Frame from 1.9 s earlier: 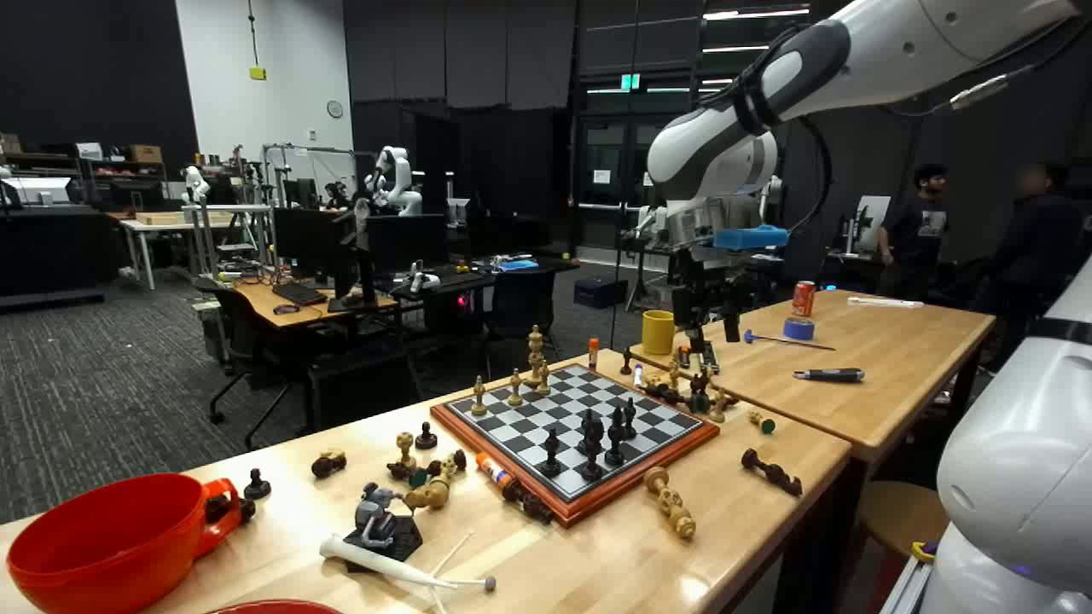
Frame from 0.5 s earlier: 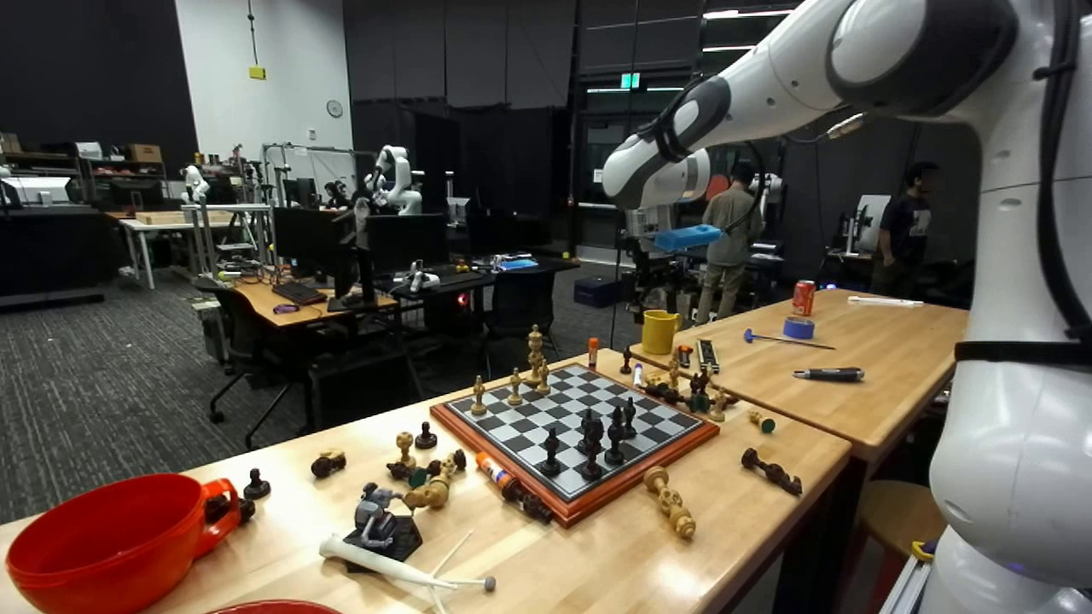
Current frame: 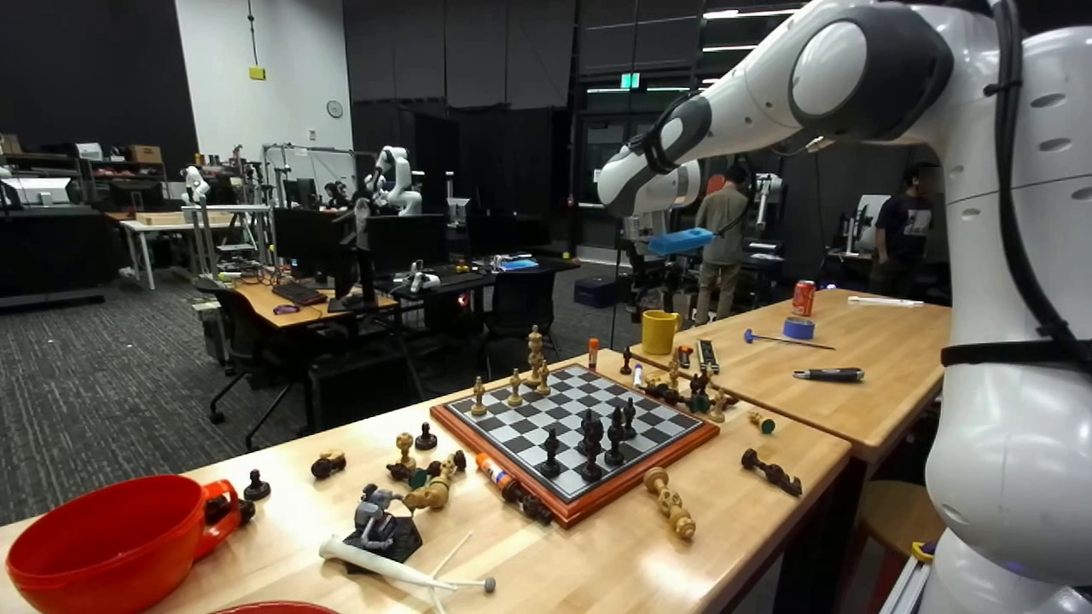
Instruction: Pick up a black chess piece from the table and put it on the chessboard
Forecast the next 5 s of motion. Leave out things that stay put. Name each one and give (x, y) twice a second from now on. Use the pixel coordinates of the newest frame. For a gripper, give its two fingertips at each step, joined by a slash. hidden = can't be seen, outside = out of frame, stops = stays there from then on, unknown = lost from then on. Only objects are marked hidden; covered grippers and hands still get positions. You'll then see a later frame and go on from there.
gripper: (669, 314)/(639, 324) (664, 323)/(632, 326) (664, 333)/(632, 332) (659, 333)/(628, 333) (652, 345)/(620, 346) (648, 351)/(617, 352) (646, 353)/(615, 354) (642, 355)/(615, 356) (633, 358)/(624, 359) (634, 358)/(626, 359) (636, 346)/(628, 347)

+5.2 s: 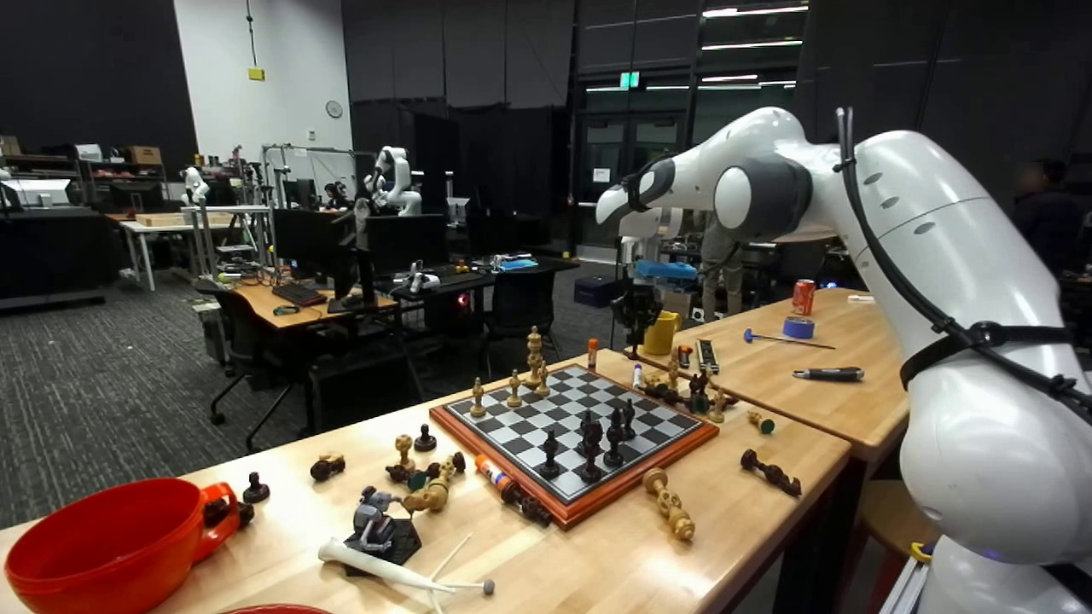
black chess piece: (635, 345) (644, 364) (653, 375) (653, 378) (652, 386) (650, 393) (655, 404) stops
gripper: (640, 345)/(632, 345) (651, 365)/(643, 366) (661, 377)/(652, 378) (660, 379)/(652, 379) (660, 384)/(652, 385) (655, 390)/(646, 392) (659, 396)/(650, 399) (659, 398)/(650, 401) (659, 399)/(650, 402) (663, 399)/(649, 404) (670, 386)/(639, 397)

